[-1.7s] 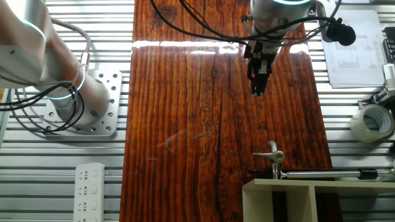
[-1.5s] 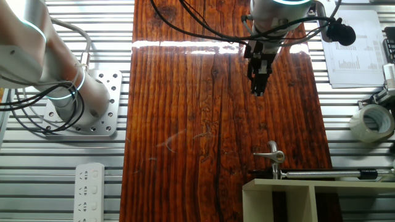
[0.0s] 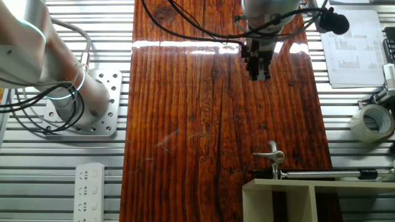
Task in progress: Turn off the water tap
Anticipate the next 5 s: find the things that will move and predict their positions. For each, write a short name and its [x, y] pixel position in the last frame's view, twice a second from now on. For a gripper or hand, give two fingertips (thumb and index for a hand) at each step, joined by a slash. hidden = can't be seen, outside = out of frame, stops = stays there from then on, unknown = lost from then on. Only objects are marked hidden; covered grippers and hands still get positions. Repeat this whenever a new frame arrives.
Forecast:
gripper: [252, 77]/[252, 77] [252, 80]/[252, 80] [254, 82]/[254, 82] [255, 81]/[255, 81] [257, 82]/[257, 82] [259, 84]/[259, 84] [260, 86]/[260, 86] [260, 86]/[260, 86] stops

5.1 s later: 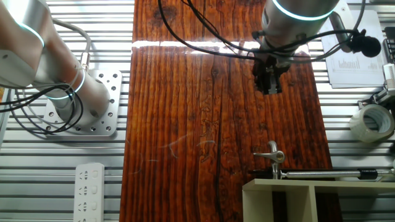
gripper: [257, 88]/[257, 88] [258, 88]/[258, 88] [258, 97]/[258, 97] [265, 125]/[265, 125] [265, 127]/[265, 127] [265, 127]/[265, 127] [263, 129]/[263, 129] [253, 140]/[253, 140] [248, 148]/[248, 148] [251, 157]/[251, 157] [252, 161]/[252, 161]

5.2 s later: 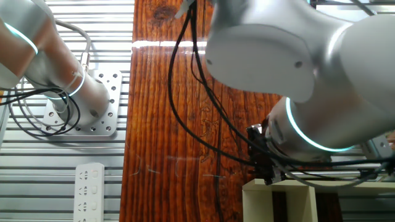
human hand: outside [376, 197]/[371, 187] [375, 192]/[364, 179] stops
gripper: [250, 161]/[250, 161] [249, 163]/[249, 163] [246, 166]/[246, 166] [248, 169]/[248, 169] [250, 166]/[250, 166] [253, 162]/[253, 162] [256, 158]/[256, 158] [262, 152]/[262, 152] [267, 147]/[267, 147] [271, 144]/[271, 144] [273, 143]/[273, 143]

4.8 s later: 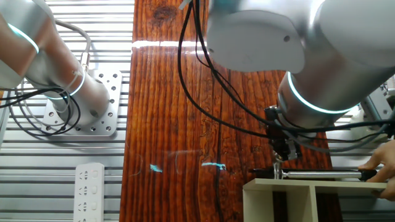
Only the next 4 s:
human hand: [372, 194]/[367, 181] [373, 194]/[367, 181] [374, 194]/[367, 181] [374, 194]/[367, 181] [376, 196]/[367, 181] [376, 197]/[364, 181] [382, 181]/[368, 155] outside outside
gripper: [272, 143]/[272, 143] [272, 142]/[272, 142] [272, 141]/[272, 141] [275, 141]/[275, 141] [273, 137]/[273, 137] [270, 132]/[270, 132] [275, 125]/[275, 125] stops

